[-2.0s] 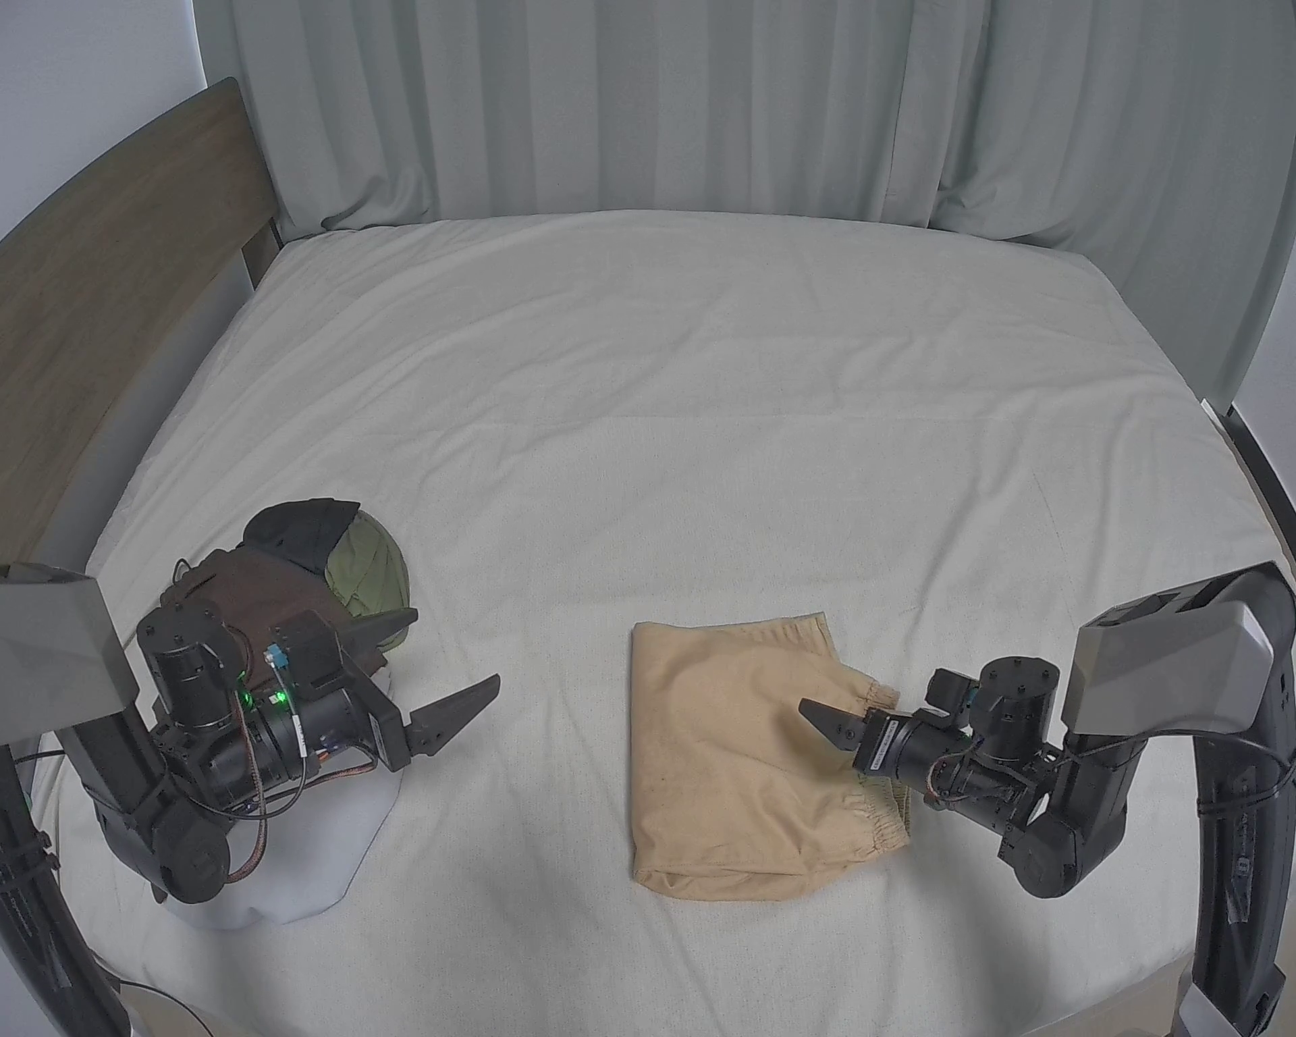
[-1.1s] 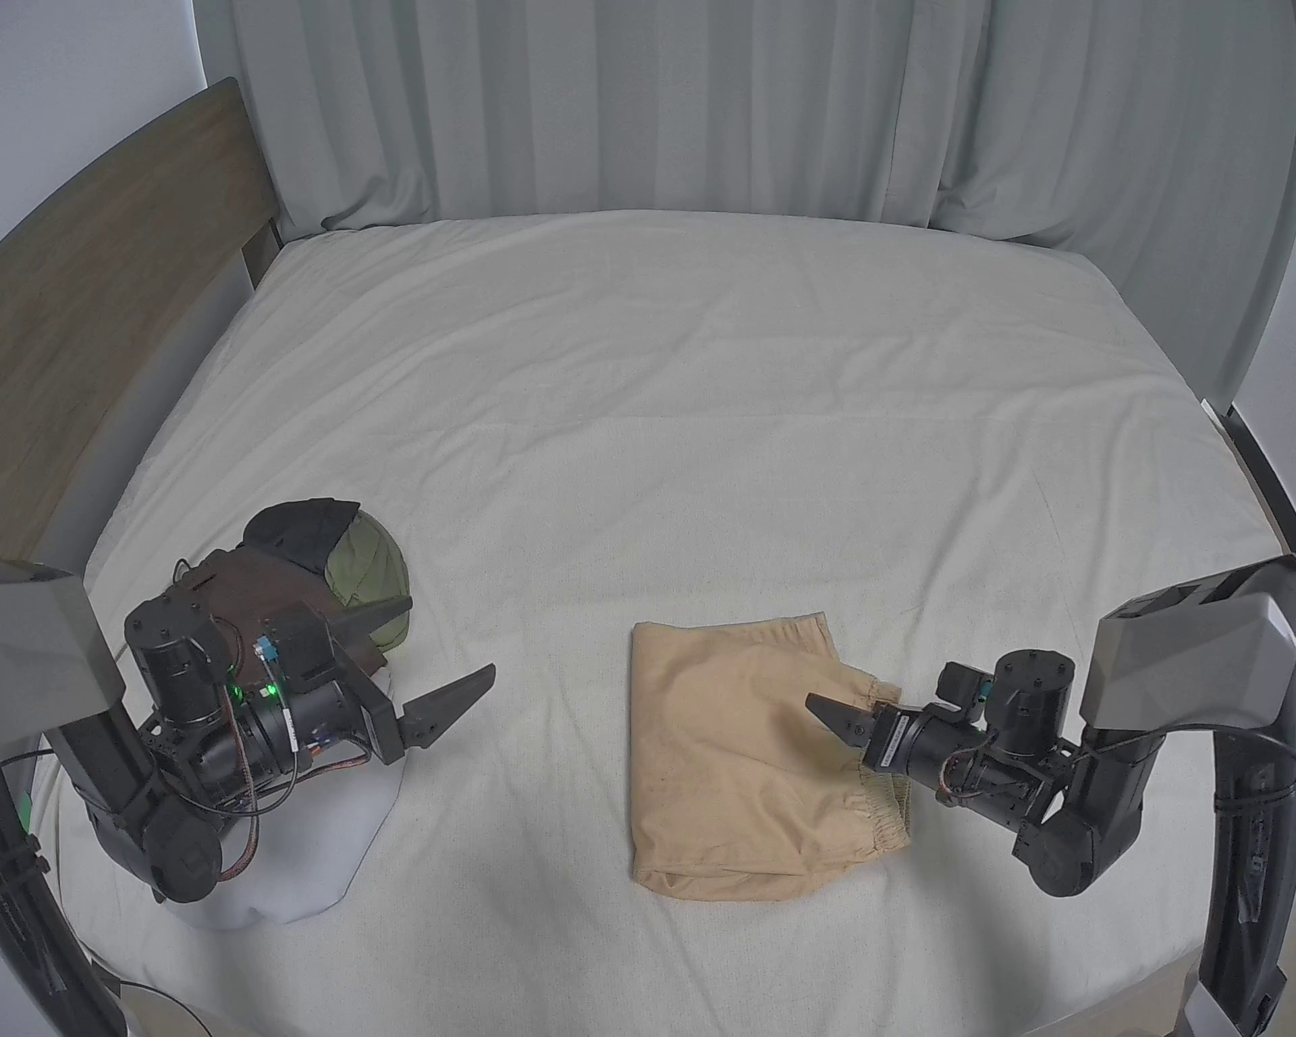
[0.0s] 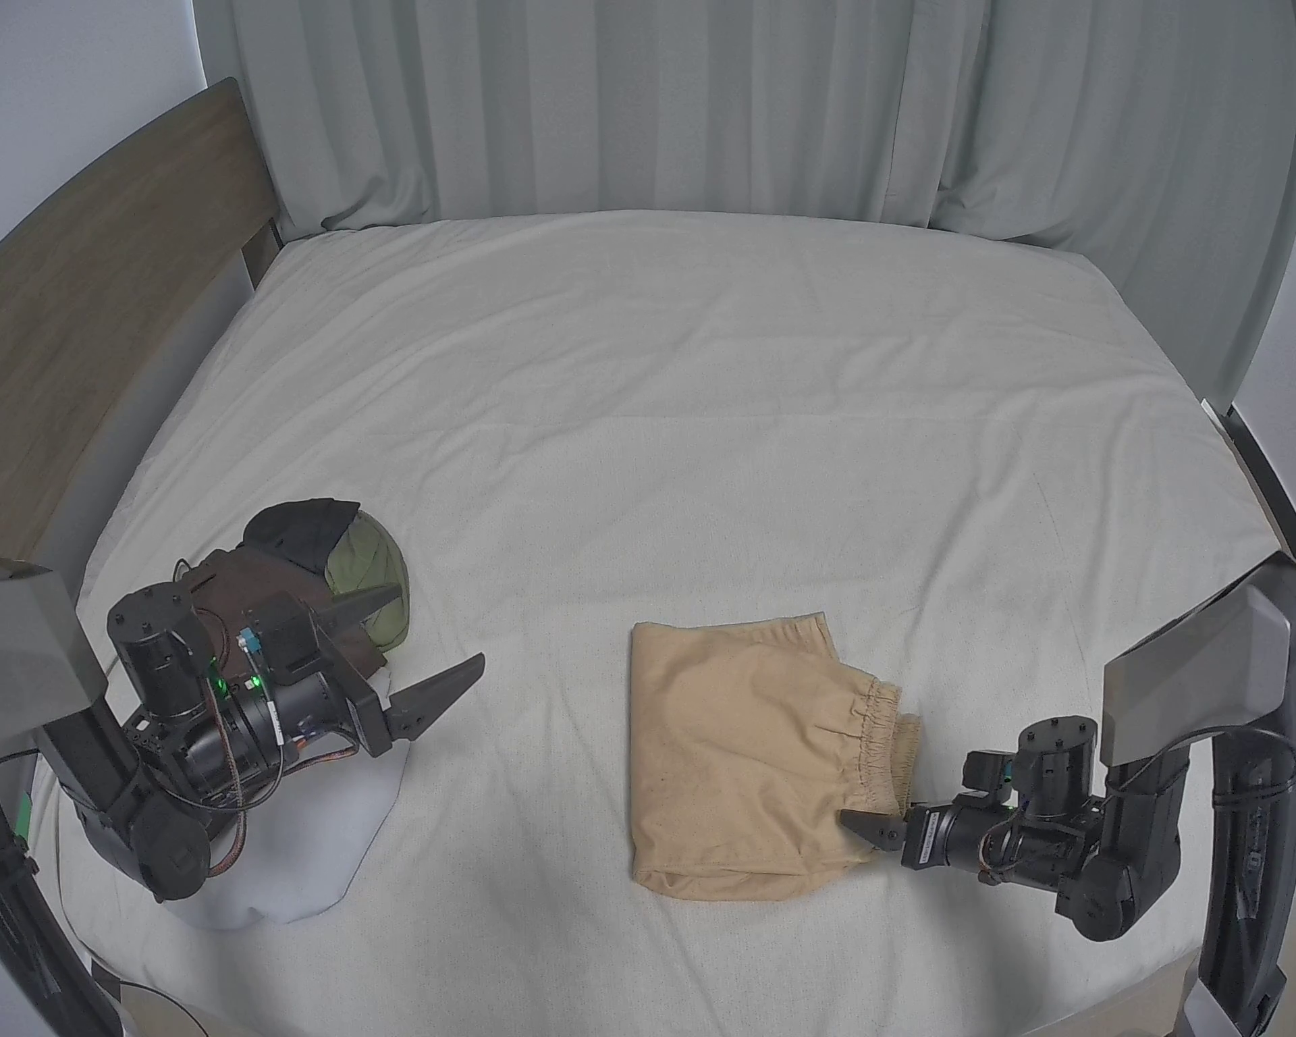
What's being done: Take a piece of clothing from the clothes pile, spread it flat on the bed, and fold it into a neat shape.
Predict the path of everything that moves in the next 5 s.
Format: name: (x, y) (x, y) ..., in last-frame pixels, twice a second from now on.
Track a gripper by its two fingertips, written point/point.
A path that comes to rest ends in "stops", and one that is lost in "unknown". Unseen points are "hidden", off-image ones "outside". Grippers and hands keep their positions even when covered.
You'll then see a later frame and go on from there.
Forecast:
tan shorts: (753, 758) (753, 758) (753, 758) (753, 758) (753, 753) (751, 745) (751, 732) (752, 720) (745, 694) (733, 646) (722, 598)
robot's left gripper: (402, 593)/(480, 663) (400, 590)/(479, 659) (398, 588)/(476, 657) (393, 589)/(472, 657) (393, 588)/(472, 655) (393, 588)/(471, 656) (388, 585)/(466, 653) (387, 589)/(466, 658) (381, 587)/(460, 656) (371, 584)/(450, 651) (368, 583)/(447, 650)
robot's right gripper: (844, 809)/(912, 802) (820, 813)/(888, 807) (811, 810)/(878, 807) (811, 811)/(877, 807) (838, 806)/(851, 805) (829, 773)/(843, 772) (822, 740)/(835, 738) (812, 720)/(823, 716) (801, 673)/(811, 668) (789, 607)/(798, 605) (770, 552)/(779, 553)

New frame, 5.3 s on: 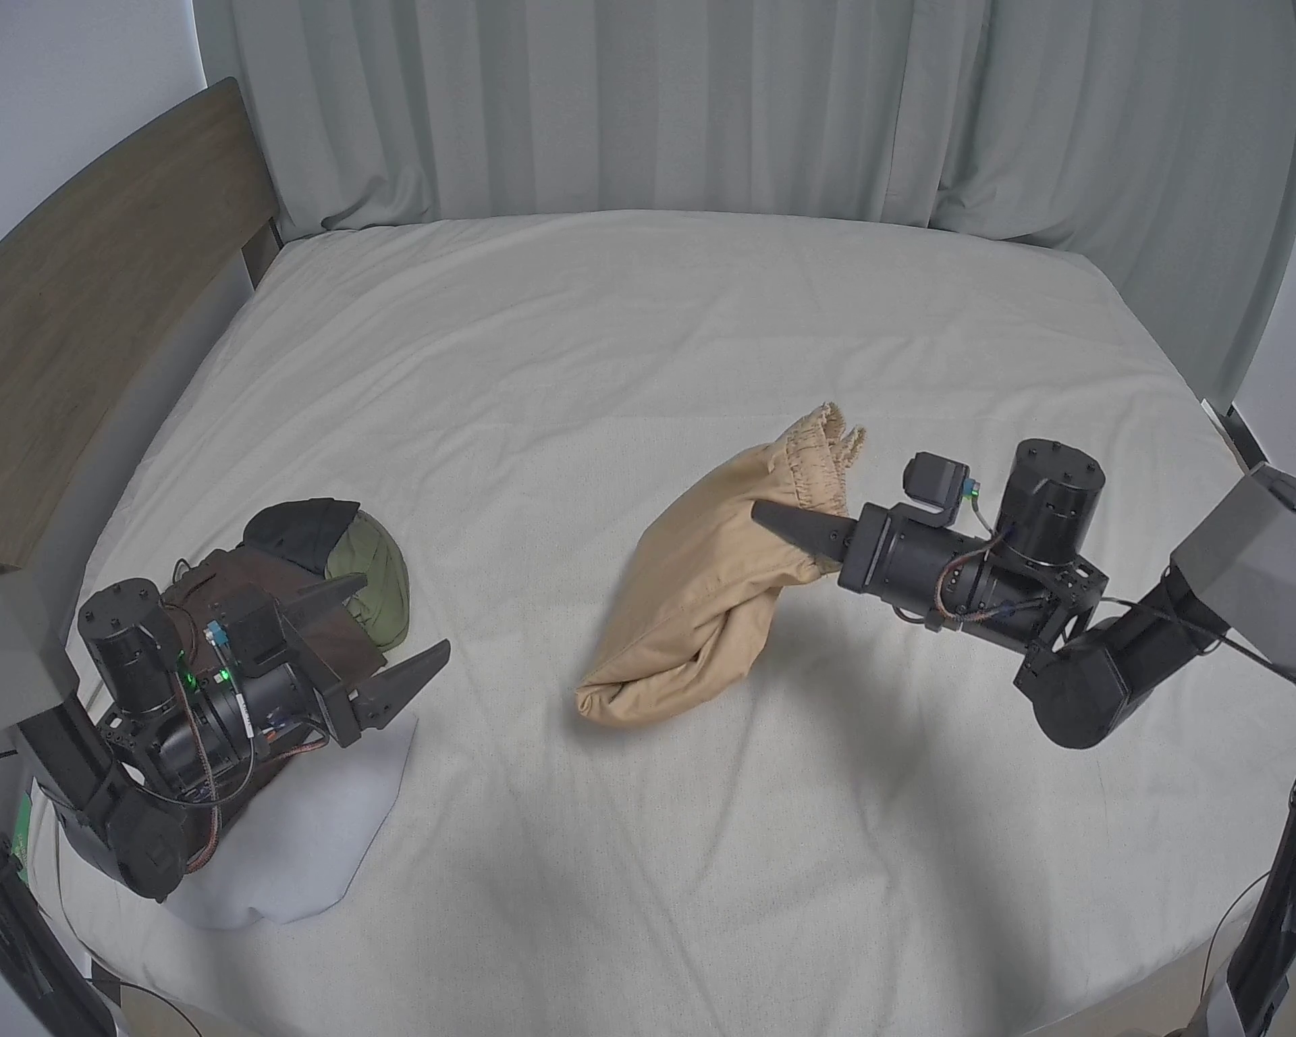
tan shorts: (715, 569) (698, 529) (687, 490) (684, 470) (684, 514) (687, 547) (693, 565) (695, 569) (697, 571) (707, 581) (707, 581)
robot's right gripper: (758, 503)/(767, 506) (736, 444)/(746, 449) (727, 423)/(736, 429) (727, 392)/(735, 400) (727, 458)/(736, 464) (737, 519)/(746, 525) (750, 559)/(760, 563) (752, 573)/(762, 577) (752, 577)/(768, 583) (788, 587)/(836, 607) (835, 532)/(881, 553)

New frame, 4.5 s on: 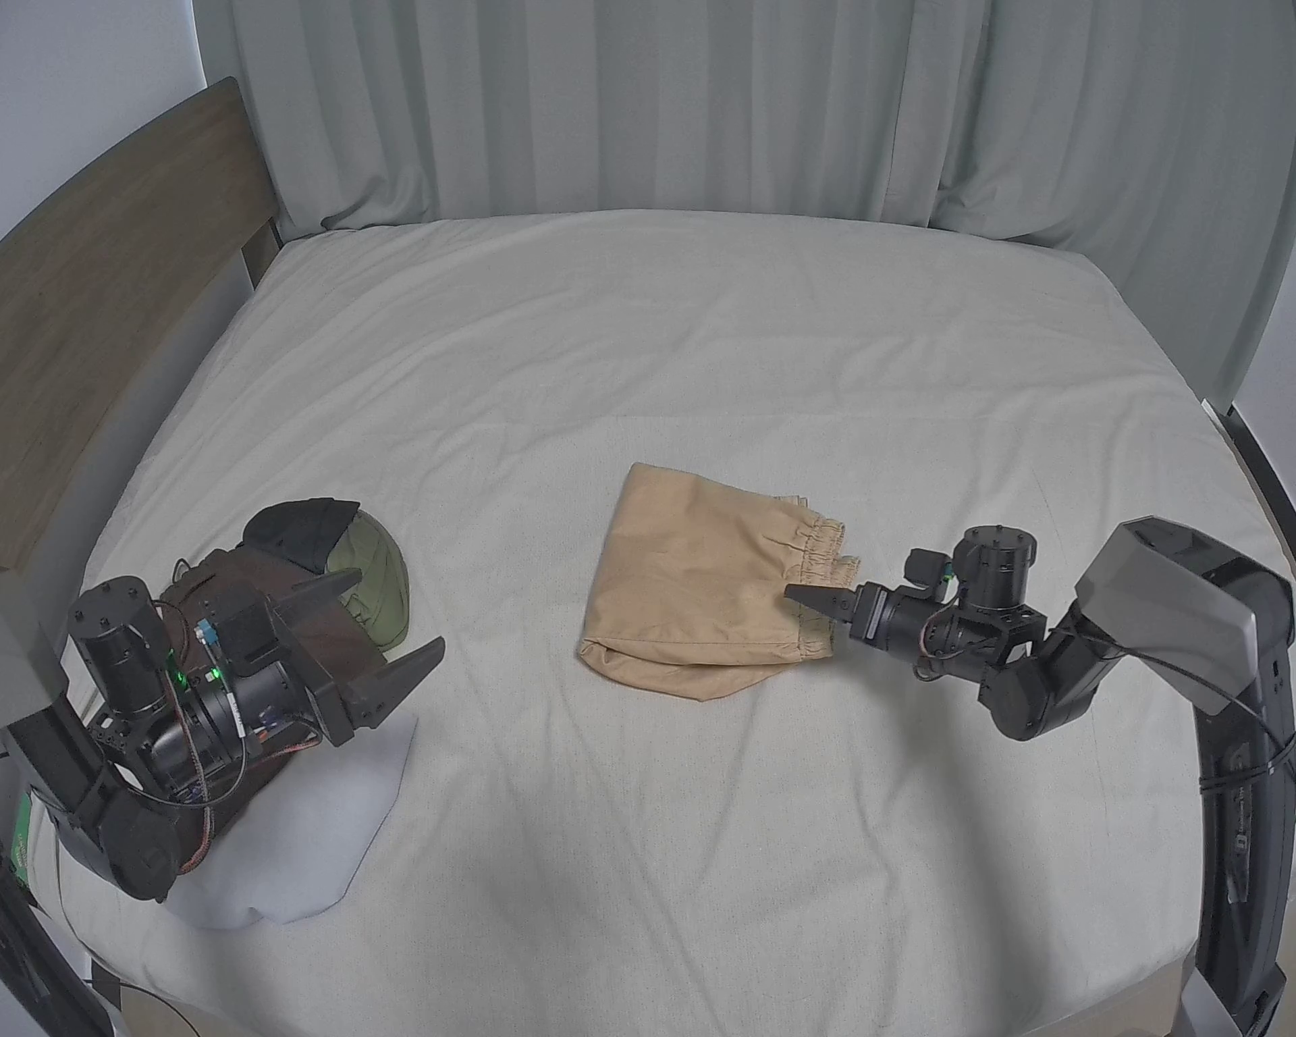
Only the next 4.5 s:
robot's left gripper: (362, 579)/(440, 646) (358, 573)/(437, 642) (358, 573)/(437, 642) (358, 572)/(436, 642) (375, 572)/(454, 652) (350, 598)/(436, 730) (182, 647)/(270, 760) (120, 832)/(214, 956) (86, 856)/(184, 950) (69, 870)/(166, 932)
robot's right gripper: (788, 587)/(836, 607) (835, 532)/(881, 553) (779, 545)/(830, 562) (755, 598)/(809, 607) (778, 540)/(838, 543) (977, 475)/(1045, 437) (1235, 593)/(1277, 511) (1235, 855)/(1295, 746) (1227, 860)/(1294, 814) (1221, 868)/(1289, 820)

